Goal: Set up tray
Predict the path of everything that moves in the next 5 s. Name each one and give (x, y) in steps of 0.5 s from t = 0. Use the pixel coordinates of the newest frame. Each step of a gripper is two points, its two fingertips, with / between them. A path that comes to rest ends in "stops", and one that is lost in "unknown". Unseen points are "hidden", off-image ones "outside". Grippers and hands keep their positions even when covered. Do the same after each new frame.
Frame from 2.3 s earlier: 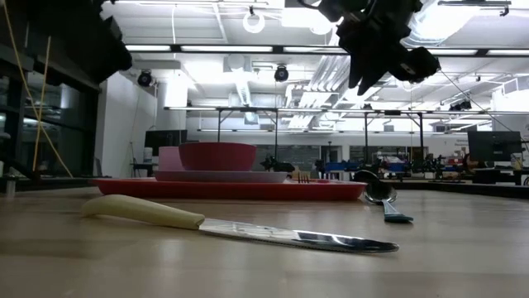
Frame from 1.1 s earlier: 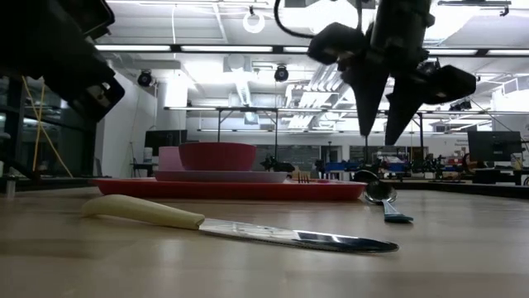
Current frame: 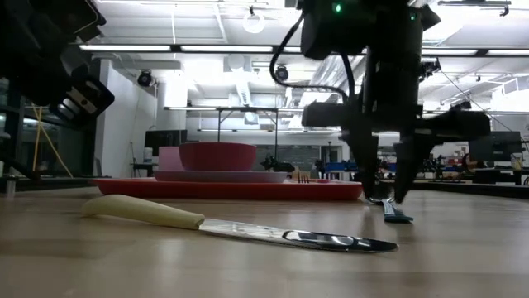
spoon with gray-blue handle: (388, 203) (388, 203) (388, 203) (391, 204) (404, 205) (395, 190) (383, 164) (372, 128) (336, 135) (314, 142) (300, 146)
robot's left gripper: (59, 78)/(22, 46) (48, 78)/(7, 45) (44, 76)/(0, 43) (37, 74)/outside (37, 74)/outside (37, 74)/outside (37, 74)/outside (42, 75)/outside (42, 75)/outside (42, 75)/outside (48, 77)/(7, 44)
robot's right gripper: (372, 197)/(395, 199) (372, 207)/(394, 208) (372, 224)/(395, 225) (380, 225)/(392, 225) (393, 226)/(394, 226) (380, 199)/(380, 199) (380, 180)/(381, 180) (347, 142)/(347, 142) (321, 142)/(321, 143) (306, 151)/(306, 151) (294, 152)/(295, 152)

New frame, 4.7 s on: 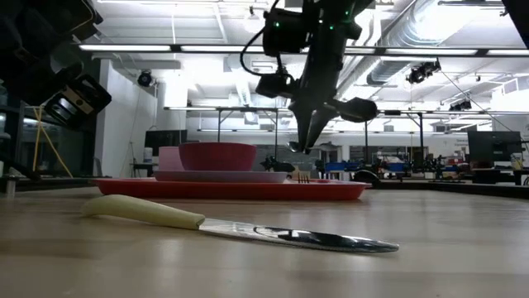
spoon with gray-blue handle: (305, 145) (296, 147) (295, 147) (295, 159) (296, 167) (297, 170) (296, 176) stops
robot's left gripper: (41, 75)/outside (49, 78)/(9, 45) (54, 79)/(16, 47) (55, 80)/(18, 48) (55, 80)/(18, 47) (55, 80)/(18, 48) (48, 79)/(9, 45) stops
robot's right gripper: (303, 152)/(303, 152) (291, 151)/(291, 151) (290, 152)/(290, 152) (289, 155)/(289, 155) (290, 169)/(291, 169) (291, 170)/(291, 170) (289, 178)/(289, 178) (291, 181)/(291, 181) (291, 181)/(291, 181) (290, 180)/(291, 181) (291, 165)/(291, 165)

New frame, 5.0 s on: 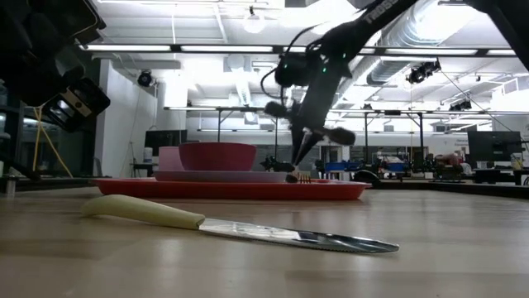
knife with cream handle: (236, 227) (236, 227) (236, 227) (236, 227) (236, 227) (236, 227) (236, 227) (236, 227) (224, 225) (169, 219) (166, 218)
robot's left gripper: (49, 78)/(11, 43) (49, 77)/(10, 42) (47, 76)/(9, 41) (34, 76)/outside (52, 59)/(11, 25) (73, 87)/(41, 68) (129, 113)/(102, 101) (121, 171)/(92, 164) (154, 193)/(128, 190) (145, 216)/(118, 213) (142, 218)/(114, 216)
robot's right gripper: (291, 165)/(291, 165) (291, 115)/(291, 115) (284, 83)/(284, 83) (289, 61)/(289, 61) (296, 42)/(296, 43) (320, 19)/(320, 20) outside outside outside outside outside

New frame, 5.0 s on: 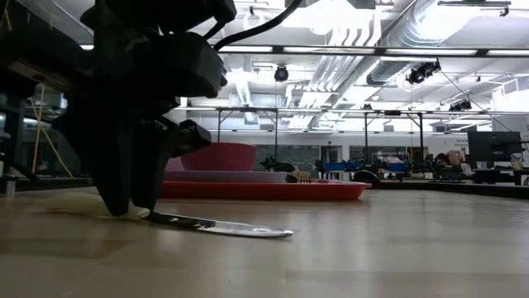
knife with cream handle: (166, 218) (170, 220) (215, 216) (240, 209) (236, 209) (233, 210) stops
robot's left gripper: (142, 218)/(114, 216) (148, 237)/(123, 240) (198, 212)/(181, 216) (221, 202)/(217, 203) (215, 199)/(210, 200) (200, 157)/(194, 156) (131, 164)/(112, 160) (173, 166)/(130, 161) (154, 202)/(108, 209) (153, 210)/(115, 218) (153, 212)/(132, 217)

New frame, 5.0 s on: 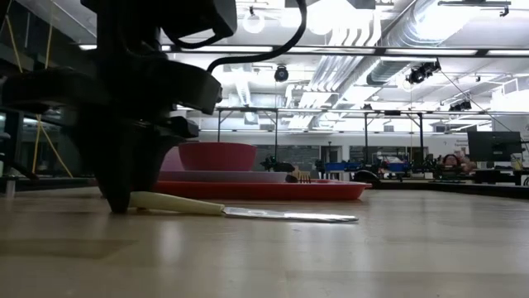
knife with cream handle: (231, 210) (229, 207) (224, 205) (253, 185) (285, 147) (304, 113) (308, 85) (308, 58) (308, 34) (311, 20) (312, 15)
robot's left gripper: (153, 212)/(132, 217) (153, 213)/(141, 216) (152, 213)/(144, 216) (179, 203)/(178, 202) (219, 159)/(221, 154) (255, 122)/(262, 117) (285, 100)/(295, 95) (293, 83)/(302, 77) (277, 49)/(286, 42) (288, 34)/(297, 26) (288, 34)/(297, 26)
robot's right gripper: outside outside (385, 23)/(385, 23) (403, 24)/(403, 24) (438, 37)/(438, 37) (450, 38)/(450, 38) (466, 39)/(466, 39) (427, 89)/(427, 89) (355, 30)/(355, 30) (334, 21)/(334, 23) (316, 3)/(321, 25)

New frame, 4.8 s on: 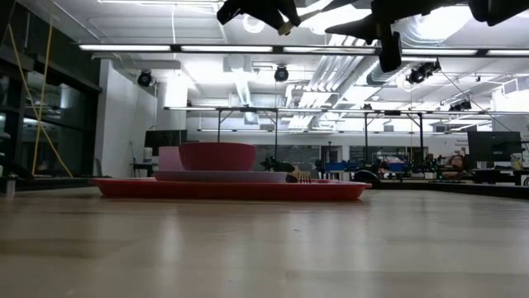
knife with cream handle: (312, 15) (312, 16) (312, 17) (310, 19) (312, 25) (313, 26) (314, 28) (314, 32) (317, 54) (321, 101) (321, 131)
robot's left gripper: (288, 34)/(298, 26) (288, 34)/(297, 27) (288, 36)/(297, 28) (285, 38)/(294, 31) (285, 38)/(294, 31) (285, 38)/(294, 31) (285, 38)/(295, 31) (285, 41)/(294, 35) (281, 52)/(299, 39) (248, 75)/(264, 68) (245, 76)/(261, 69)
robot's right gripper: (321, 11)/(324, 24) outside/(320, 24) (315, 8)/(320, 29) (316, 8)/(320, 26) (318, 17)/(320, 26) (323, 25)/(323, 26) (323, 27)/(323, 27) (323, 29)/(323, 29) (323, 35)/(323, 35) (318, 78)/(318, 78) (327, 109)/(327, 109)

